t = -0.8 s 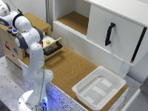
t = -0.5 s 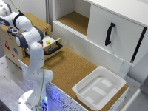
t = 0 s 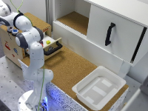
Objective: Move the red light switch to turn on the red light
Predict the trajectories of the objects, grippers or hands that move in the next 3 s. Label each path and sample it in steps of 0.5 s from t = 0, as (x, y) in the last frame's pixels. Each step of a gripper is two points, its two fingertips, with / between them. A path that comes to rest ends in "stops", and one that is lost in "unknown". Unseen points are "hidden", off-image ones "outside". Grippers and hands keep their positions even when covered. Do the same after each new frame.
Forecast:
gripper: (8, 25)/(8, 25) (8, 23)/(8, 23) (9, 24)/(9, 24) (9, 24)/(9, 24) (9, 24)/(9, 24) (9, 20)/(9, 20) (12, 18)/(5, 22)

